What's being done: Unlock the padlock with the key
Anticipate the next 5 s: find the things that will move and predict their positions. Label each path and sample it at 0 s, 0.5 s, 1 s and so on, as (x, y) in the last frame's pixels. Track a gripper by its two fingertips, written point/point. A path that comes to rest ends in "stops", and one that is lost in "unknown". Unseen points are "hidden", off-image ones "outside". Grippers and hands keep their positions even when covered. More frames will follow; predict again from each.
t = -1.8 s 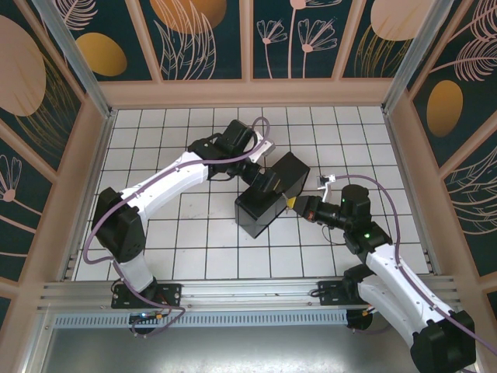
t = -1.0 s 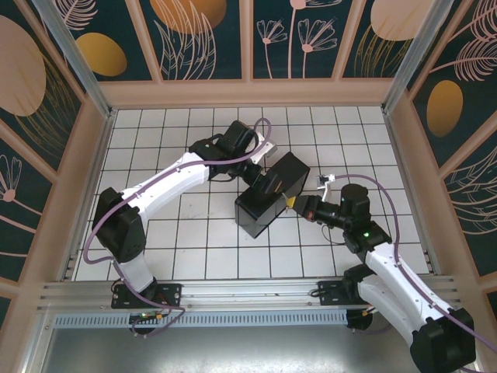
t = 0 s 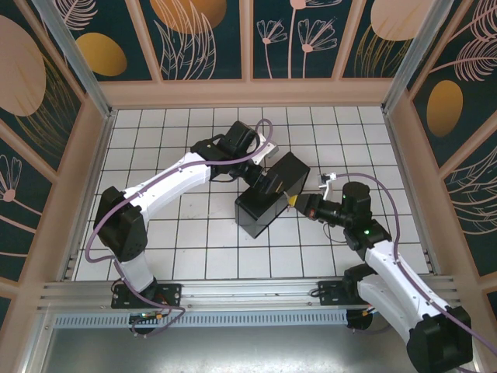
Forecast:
small black padlock: (279, 190) (279, 189) (279, 188) (279, 187) (278, 186) (277, 185) (278, 184) (280, 182) (280, 181) stops
small silver key: (287, 197) (287, 196) (287, 195) (287, 194) (287, 193) (286, 191) (287, 190) (288, 188) (287, 187) stops
robot's left gripper: (259, 171)/(277, 184) (260, 171)/(278, 184) (261, 171)/(278, 184) (261, 170)/(278, 184) (262, 169)/(278, 184) (261, 167)/(277, 182) (264, 162)/(281, 177) (266, 161)/(282, 175) (267, 162)/(282, 175) (265, 164)/(281, 176) (260, 162)/(277, 172)
robot's right gripper: (290, 200)/(290, 200) (289, 199)/(289, 199) (289, 197)/(289, 197) (290, 197)/(290, 197) (289, 194)/(289, 194) (288, 192)/(288, 192) (291, 190)/(291, 190) (290, 188)/(290, 188) (288, 186)/(288, 186) (282, 181)/(284, 184) (294, 182)/(299, 184)

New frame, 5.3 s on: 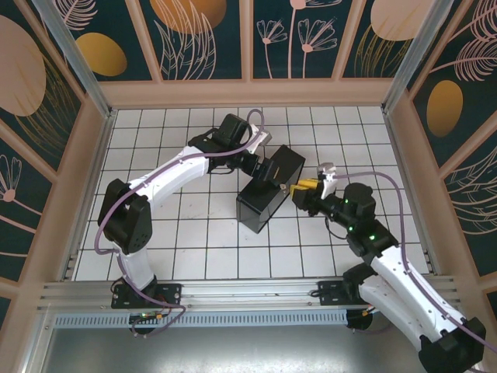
robot's left gripper: (258, 162)/(275, 171) (258, 160)/(275, 168) (258, 160)/(275, 168) (258, 160)/(275, 168) (258, 160)/(275, 168) (259, 160)/(275, 168) (259, 161)/(275, 168) (257, 151)/(275, 158) (247, 149)/(266, 153) (245, 147)/(263, 151) (245, 146)/(263, 150)
robot's right gripper: (291, 187)/(298, 183) (280, 201)/(291, 191) (286, 190)/(294, 182) (284, 192)/(289, 187) (284, 189)/(287, 186) (283, 187)/(284, 187) (284, 186)/(284, 186) (282, 188)/(286, 186) (284, 188)/(295, 180) (280, 187)/(287, 178) (279, 190)/(285, 181)

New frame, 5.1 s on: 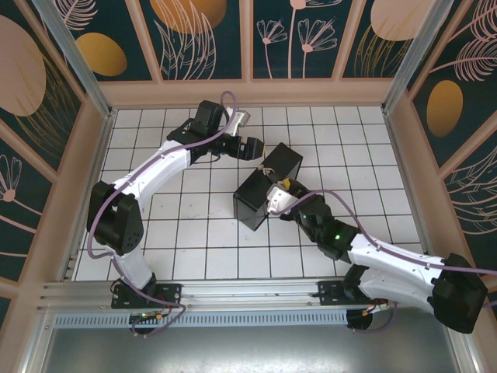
black box with Starry Night lid: (267, 186) (267, 186) (267, 186) (268, 183) (272, 181) (278, 179) stops
small black padlock: (273, 176) (273, 176) (272, 175) (274, 172) (278, 171) (284, 170) (285, 169) (284, 169) (283, 169) stops
small silver key: hidden hidden hidden (280, 185) (285, 183) (291, 183) (292, 183) (291, 183) (290, 183) (288, 181) hidden
robot's left gripper: (245, 146)/(263, 149) (246, 145)/(264, 149) (246, 146)/(263, 150) (243, 148)/(261, 152) (243, 152)/(260, 156) (243, 149)/(261, 153) (244, 158)/(263, 163) (251, 169)/(265, 173) (255, 171)/(266, 175) stops
robot's right gripper: (279, 190)/(285, 181) (280, 187)/(284, 182) (282, 184)/(282, 184) (282, 184)/(282, 183) (284, 180)/(284, 179) (295, 174)/(300, 174) (293, 162)/(301, 164) (291, 166)/(297, 168) (286, 166)/(291, 168) (285, 167)/(292, 168) (274, 170)/(287, 167)

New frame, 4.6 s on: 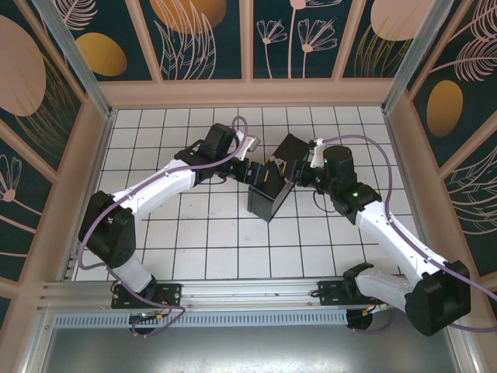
small black padlock: (283, 169) (280, 168) hidden hidden (294, 161) stops
robot's right gripper: (285, 166)/(292, 167) (276, 171)/(289, 167) (279, 175)/(291, 169) (287, 167)/(293, 165) (300, 160)/(305, 160) (297, 162)/(306, 163) (296, 163)/(308, 163) (295, 159)/(307, 159) (294, 159)/(307, 155) (295, 162)/(306, 159) (295, 161)/(303, 159)

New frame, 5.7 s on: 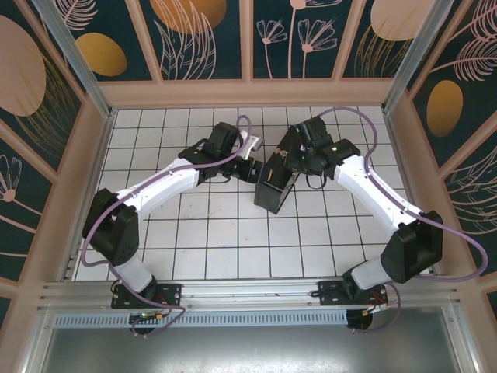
black box with Starry Night lid: (283, 170) (283, 170) (284, 170) (289, 168) (289, 168) (289, 168) (289, 168) (282, 164) (264, 165) (267, 175) (255, 178)
small black padlock: (289, 159) (289, 158) (289, 157) hidden (295, 145) (334, 198) (334, 203) (334, 203) (334, 203) (334, 203) hidden
small silver key: (294, 174) hidden hidden hidden hidden (331, 200) (331, 209) stops
robot's left gripper: (262, 171)/(271, 174) (261, 170)/(270, 173) (266, 172)/(275, 174) (272, 176)/(280, 179) (271, 168)/(283, 171) (246, 151)/(261, 152) (254, 150)/(268, 149) (275, 149)/(286, 147) (250, 149)/(263, 147) (243, 152)/(257, 151) (235, 147)/(251, 146)
robot's right gripper: (291, 162)/(298, 164) (289, 162)/(295, 164) (292, 161)/(298, 164) (291, 152)/(297, 155) (299, 147)/(305, 150) (337, 186)/(342, 191) (325, 179)/(329, 183) (292, 175)/(292, 175) (265, 179)/(269, 183) (291, 195)/(297, 199) (310, 195)/(318, 199)

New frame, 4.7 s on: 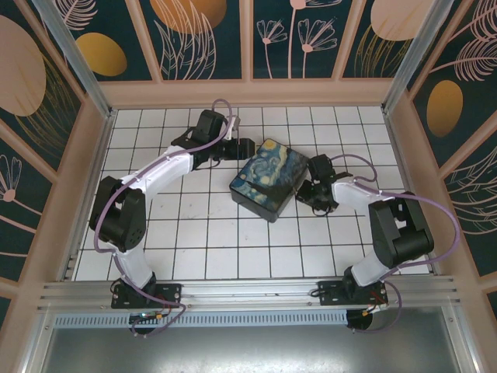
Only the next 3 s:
black box with Starry Night lid: (269, 180) (245, 177) (221, 175) (216, 167) (215, 157) (217, 152) (218, 152)
robot's left gripper: (238, 150)/(253, 149) (230, 151)/(249, 151) (200, 138)/(222, 134) (177, 143)/(200, 135) (174, 164)/(193, 155) (164, 143)/(189, 134) (127, 188)/(154, 182)
robot's right gripper: (301, 198)/(309, 202) (300, 182)/(305, 184) (243, 192)/(248, 193) (219, 182)/(225, 183) (262, 169)/(271, 171) (307, 166)/(331, 173) (340, 177)/(365, 184)

